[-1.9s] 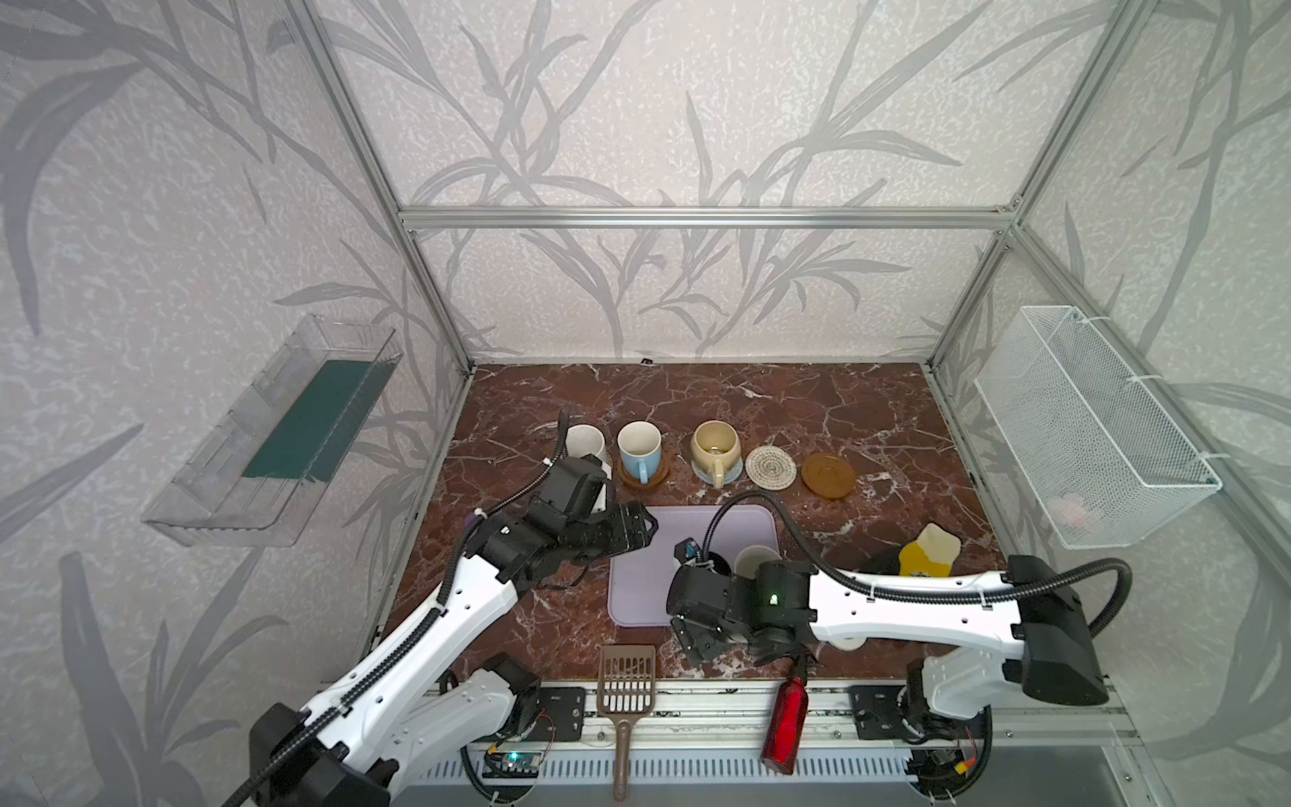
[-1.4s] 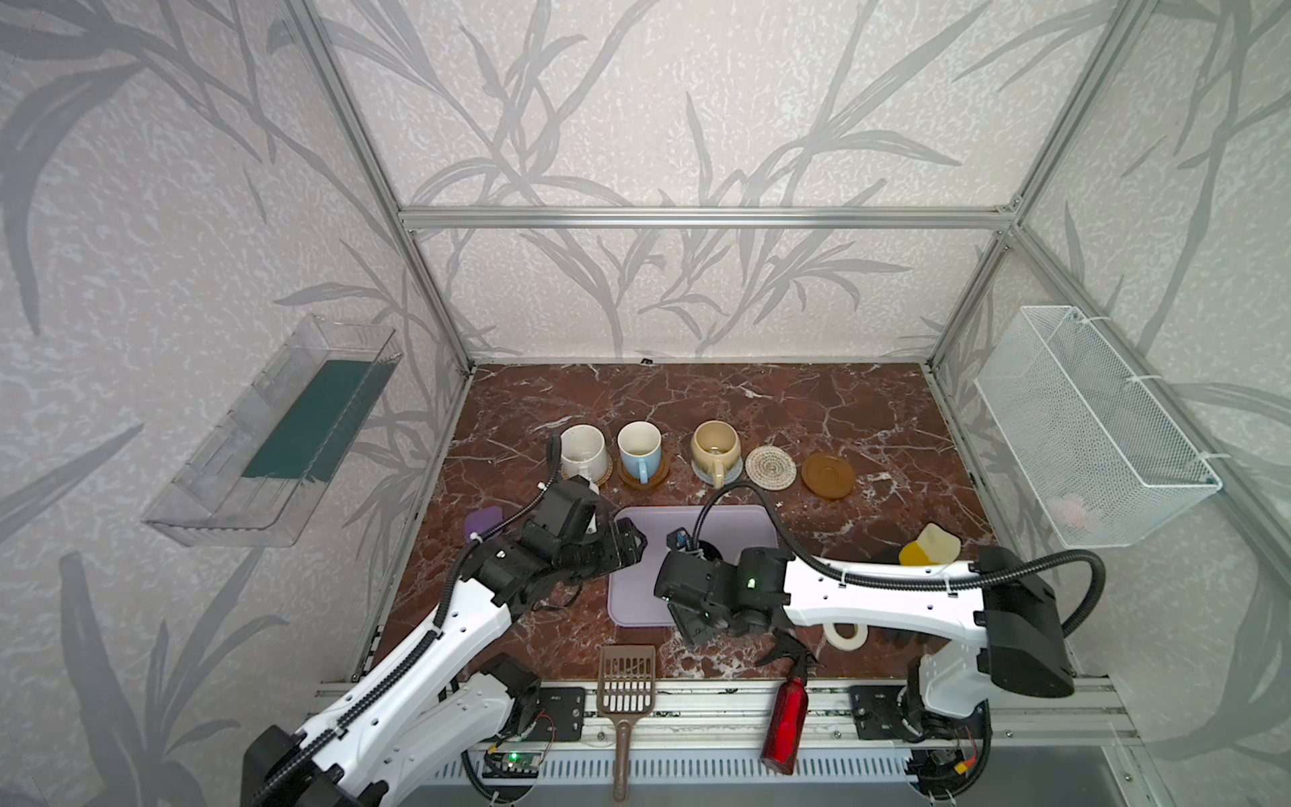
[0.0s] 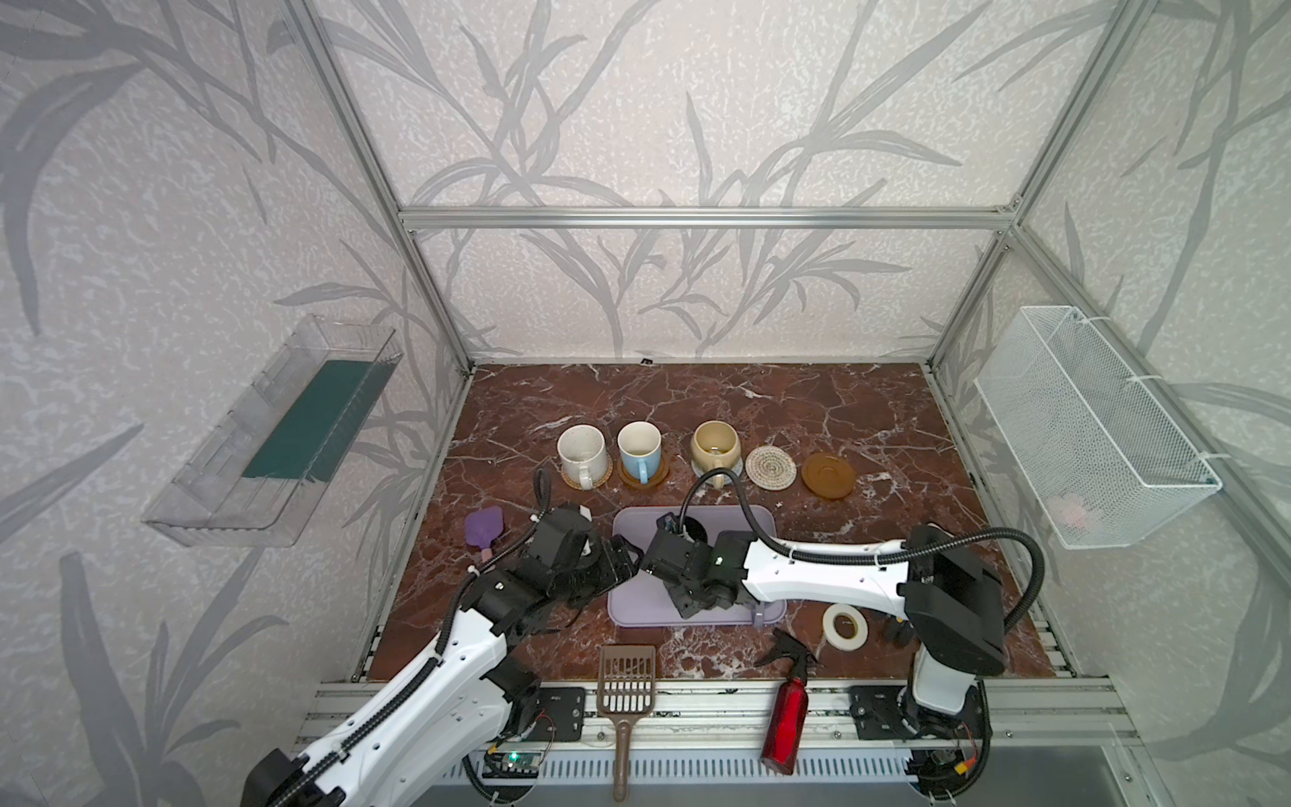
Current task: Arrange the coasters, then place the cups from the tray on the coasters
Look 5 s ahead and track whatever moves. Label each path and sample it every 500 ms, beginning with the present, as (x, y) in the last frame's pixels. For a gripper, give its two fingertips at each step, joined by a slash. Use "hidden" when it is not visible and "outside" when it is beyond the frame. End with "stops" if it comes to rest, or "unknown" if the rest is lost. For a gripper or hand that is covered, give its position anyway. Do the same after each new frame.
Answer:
black mug: (686, 543) (680, 539) (669, 540) (666, 539) (680, 516) (706, 485) (756, 448) (772, 439) (778, 435) (777, 443) (777, 447)
robot's left gripper: (611, 576)/(643, 555) (608, 575)/(641, 556) (613, 566)/(644, 550) (619, 555)/(650, 539) (636, 536)/(662, 520) (645, 507)/(669, 486) (660, 472)/(695, 454) (688, 453)/(723, 434) (705, 449)/(740, 429) stops
robot's right gripper: (683, 588)/(698, 578) (687, 581)/(696, 575) (685, 577)/(691, 573) (685, 572)/(691, 568) (690, 560)/(696, 556) (719, 515)/(726, 512) (770, 474)/(777, 473) (778, 462)/(784, 462) (777, 456)/(784, 456) (776, 464)/(783, 464) (777, 470)/(784, 470)

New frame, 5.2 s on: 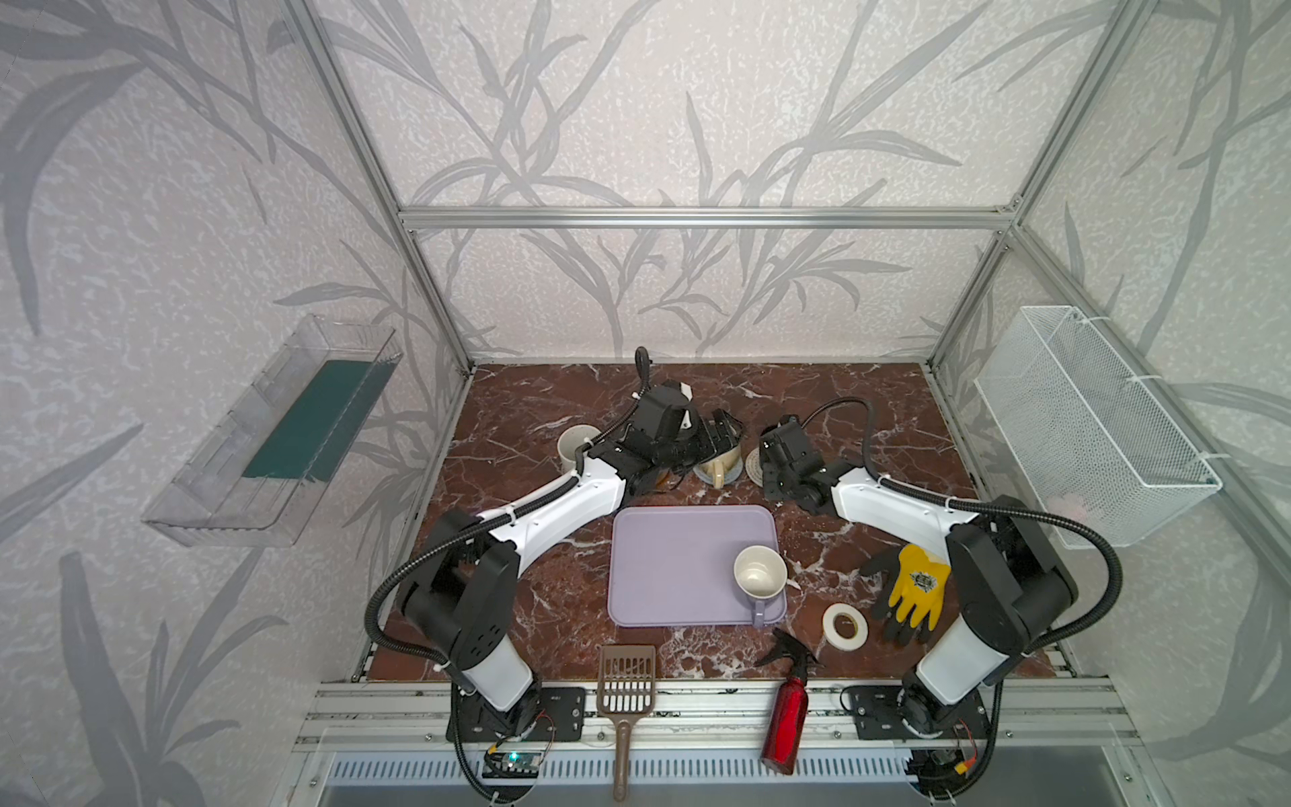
robot's left gripper: (710, 447)/(745, 428) (710, 448)/(745, 428) (710, 449)/(745, 429) (710, 450)/(744, 430) (708, 451)/(743, 430) (706, 456)/(739, 435) (704, 495)/(740, 477) (695, 513)/(732, 496) (683, 536)/(719, 518) (679, 561)/(715, 541) (680, 562)/(714, 542)
robot's right gripper: (779, 475)/(786, 475) (779, 473)/(785, 473) (775, 468)/(782, 467) (775, 472)/(781, 472) (760, 472)/(799, 471) (769, 479)/(818, 476) (764, 560)/(811, 544) (746, 614)/(792, 590) (745, 615)/(793, 596) (748, 613)/(779, 601) (754, 611)/(772, 604)

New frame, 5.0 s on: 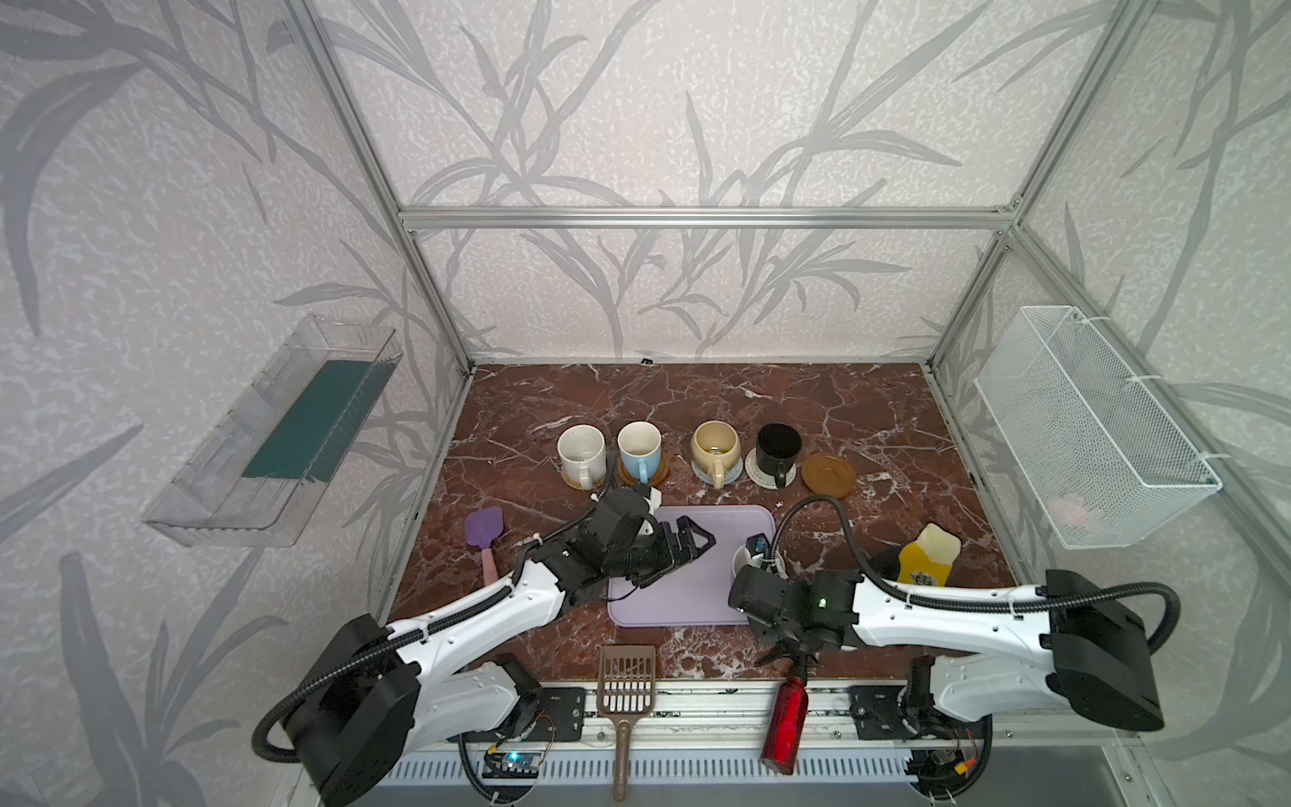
lavender mug with white interior: (758, 577) (756, 575) (746, 569) (740, 563) (737, 549) (744, 523) (764, 499) (789, 479) (803, 462) (828, 451) (841, 442)
robot's left gripper: (680, 562)/(714, 542) (678, 561)/(712, 540) (681, 556)/(714, 534) (680, 553)/(713, 530) (681, 544)/(711, 520) (687, 529)/(715, 505) (700, 512)/(729, 489) (719, 489)/(750, 467) (735, 471)/(770, 451) (746, 461)/(787, 444) (760, 456)/(803, 440)
robot's right gripper: (754, 611)/(772, 604) (754, 610)/(765, 606) (755, 607)/(761, 605) (752, 604)/(758, 602) (747, 589)/(753, 587) (751, 558)/(758, 556) (772, 535)/(779, 534) (796, 514)/(803, 513) (809, 497)/(815, 496) (832, 483)/(839, 483) (842, 473)/(848, 473)

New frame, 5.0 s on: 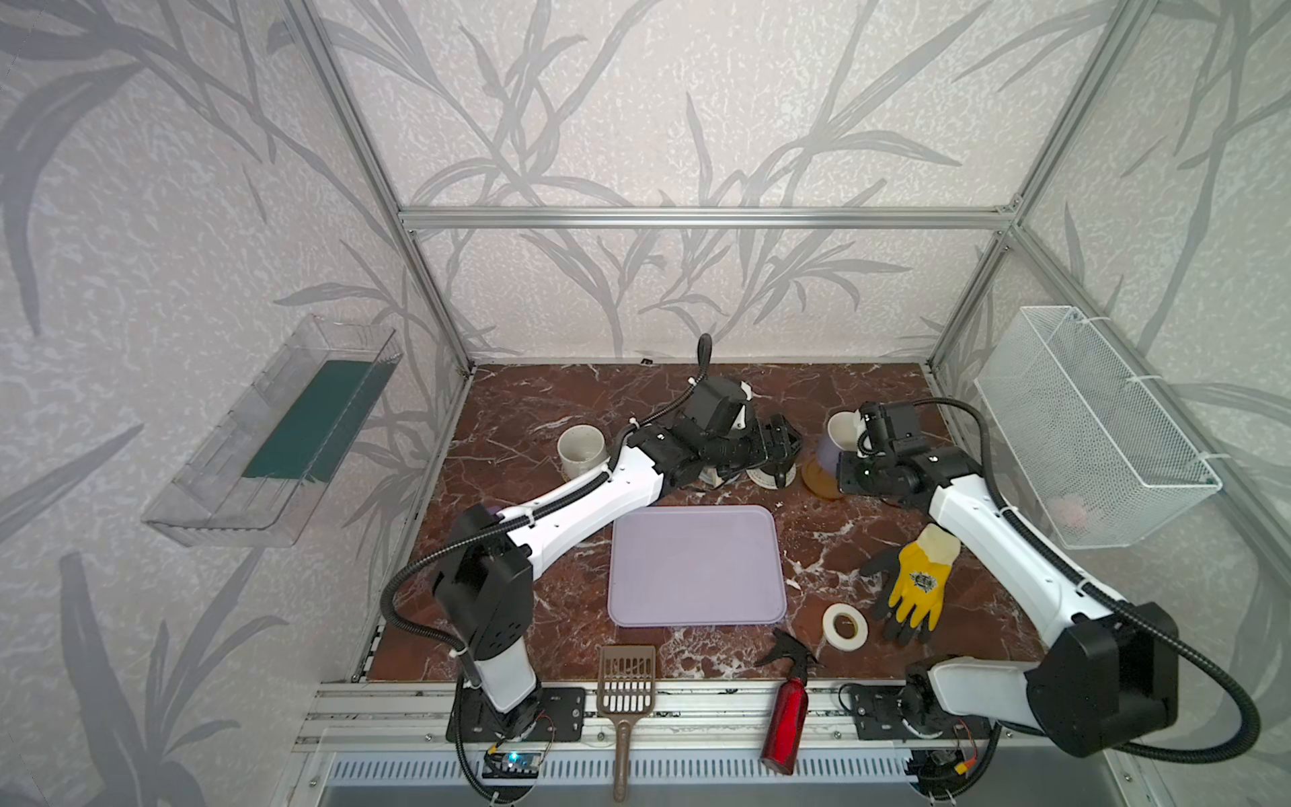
robot's left gripper: (760, 456)/(803, 440) (774, 437)/(817, 421) (774, 433)/(817, 417) (775, 438)/(818, 423) (773, 440)/(817, 425) (773, 441)/(817, 427) (773, 442)/(816, 427) (757, 440)/(802, 426) (665, 452)/(713, 444) (540, 484)/(591, 477) (506, 480)/(559, 473)
robot's right gripper: (842, 473)/(848, 473) (838, 469)/(844, 469) (834, 476)/(840, 477) (835, 479)/(841, 479) (835, 482)/(841, 483) (834, 484)/(840, 485) (830, 492)/(843, 493) (832, 479)/(868, 484) (851, 495)/(896, 499) (855, 499)/(894, 501) (847, 489)/(885, 487)

